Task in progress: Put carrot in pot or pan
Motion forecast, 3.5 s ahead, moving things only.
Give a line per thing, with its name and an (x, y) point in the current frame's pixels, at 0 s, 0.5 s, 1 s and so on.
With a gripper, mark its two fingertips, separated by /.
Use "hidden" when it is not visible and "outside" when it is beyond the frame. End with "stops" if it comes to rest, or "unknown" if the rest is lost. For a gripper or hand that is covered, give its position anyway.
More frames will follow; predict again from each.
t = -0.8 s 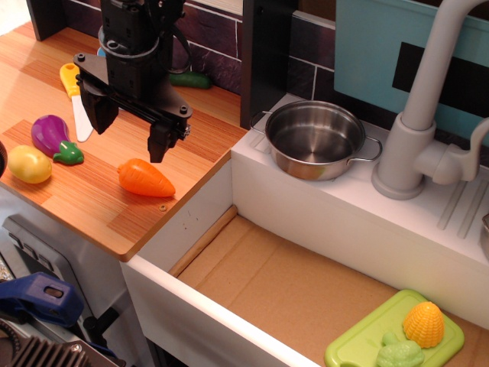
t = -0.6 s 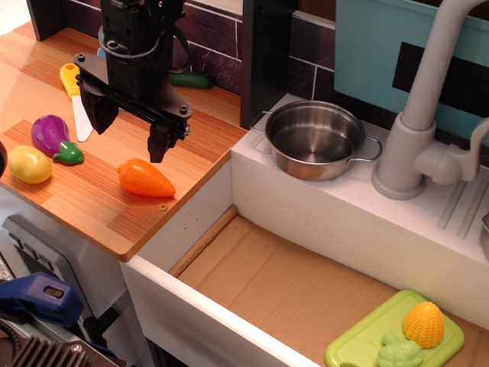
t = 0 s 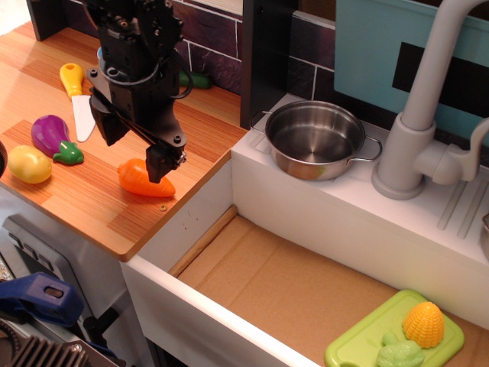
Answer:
orange toy carrot: (145, 179) (145, 179) (144, 180) (142, 179) (134, 174) (155, 158) (221, 137) (275, 117)
black robot gripper: (109, 144)/(154, 182) (112, 146)/(150, 185) (112, 160)/(147, 197) (112, 171)/(145, 205) (116, 174)/(142, 200) (137, 159)/(166, 186) (201, 140)/(232, 165) (252, 119)/(285, 144)

